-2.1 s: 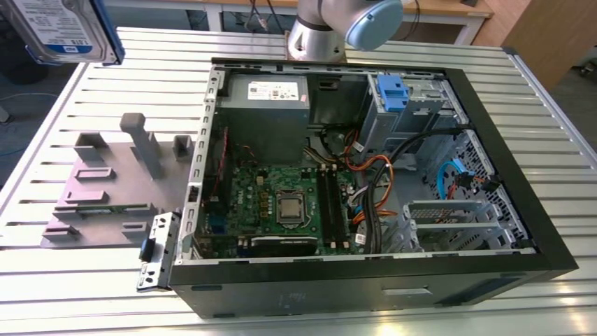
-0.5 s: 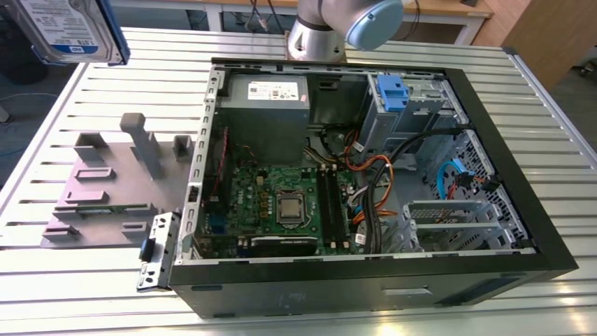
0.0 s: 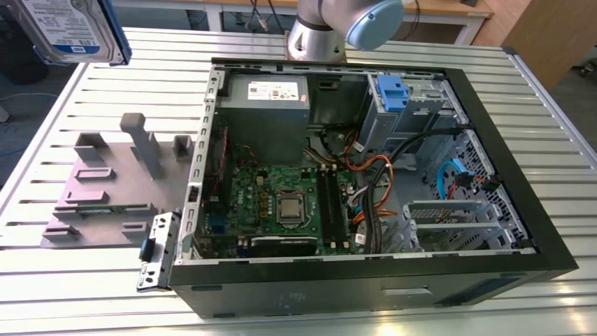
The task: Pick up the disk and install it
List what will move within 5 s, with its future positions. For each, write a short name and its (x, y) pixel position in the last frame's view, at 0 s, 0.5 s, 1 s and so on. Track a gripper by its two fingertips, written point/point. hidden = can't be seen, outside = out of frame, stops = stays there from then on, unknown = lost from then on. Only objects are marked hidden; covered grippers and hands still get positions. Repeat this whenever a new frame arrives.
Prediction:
hard disk drive in blue caddy: (67, 18) (69, 18) (71, 18) (73, 18) (74, 18) (76, 18) (78, 18) (80, 19) (81, 19) stops
gripper: outside/(27, 8) outside/(29, 8) outside/(31, 8) outside/(33, 8) outside/(35, 8) outside/(37, 8) outside/(39, 8) outside/(41, 8) outside/(42, 8) stops

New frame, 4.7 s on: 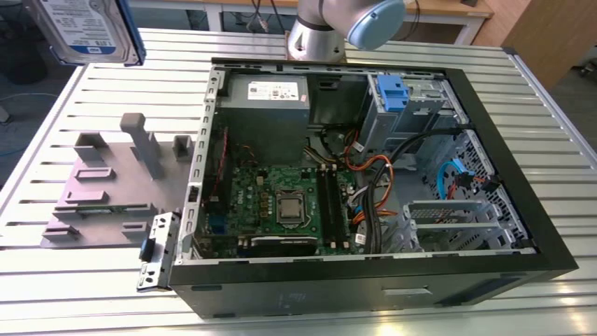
hard disk drive in blue caddy: (84, 19) (86, 19) (87, 19) (89, 19) (91, 19) (93, 19) (95, 19) (96, 19) stops
gripper: outside/(45, 8) outside/(48, 8) outside/(50, 8) outside/(52, 8) outside/(54, 8) outside/(56, 8) outside/(57, 8) outside/(59, 8) outside/(61, 8) stops

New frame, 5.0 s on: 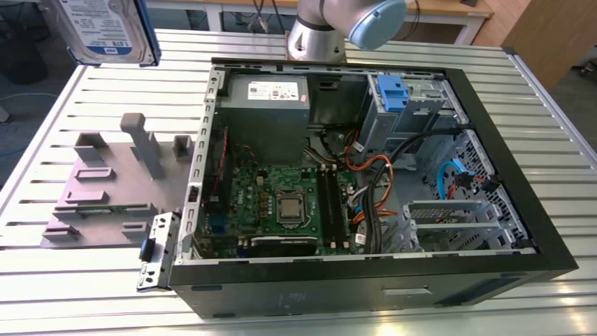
hard disk drive in blue caddy: (101, 19) (102, 19) (104, 19) (106, 19) (107, 19) (108, 19) (110, 19) (111, 19) stops
gripper: outside/(65, 8) outside/(66, 8) outside/(68, 8) outside/(69, 8) outside/(71, 8) outside/(73, 8) outside/(75, 8) outside/(76, 8) outside/(78, 8) stops

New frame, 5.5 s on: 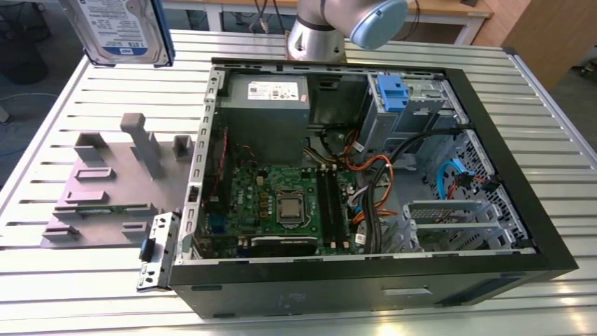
hard disk drive in blue caddy: (118, 20) (119, 20) (120, 20) (122, 20) (123, 20) (125, 20) (126, 20) (128, 20) stops
gripper: outside/(83, 8) outside/(84, 8) outside/(86, 8) outside/(87, 8) outside/(89, 8) outside/(91, 8) outside/(92, 8) outside/(94, 8) outside/(96, 8) stops

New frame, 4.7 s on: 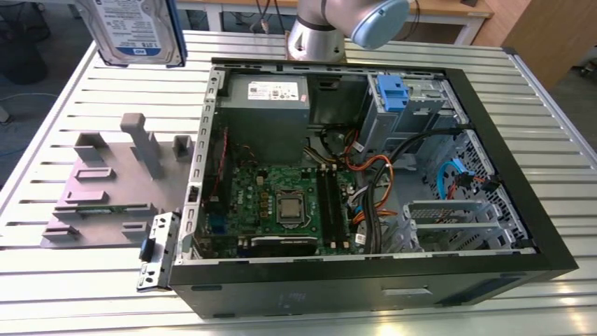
hard disk drive in blue caddy: (132, 20) (133, 20) (135, 20) (137, 20) (138, 20) (140, 20) (141, 20) (143, 20) stops
gripper: outside/(98, 8) outside/(100, 8) outside/(102, 8) outside/(104, 8) outside/(106, 8) outside/(108, 9) outside/(110, 8) outside/(112, 9) outside/(114, 9) stops

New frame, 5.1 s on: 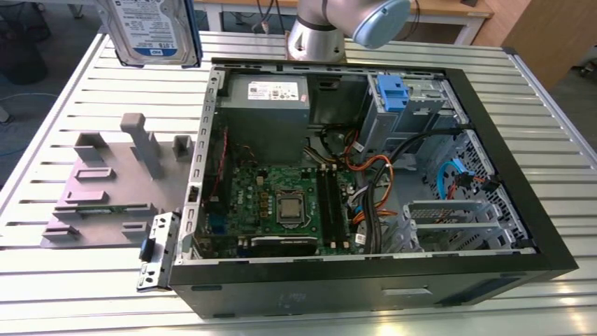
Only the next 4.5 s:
hard disk drive in blue caddy: (148, 20) (150, 20) (152, 21) (154, 21) (156, 21) (158, 21) (160, 21) stops
gripper: outside/(118, 9) outside/(120, 9) outside/(122, 9) outside/(124, 9) outside/(126, 9) outside/(128, 9) outside/(130, 9) outside/(132, 9) stops

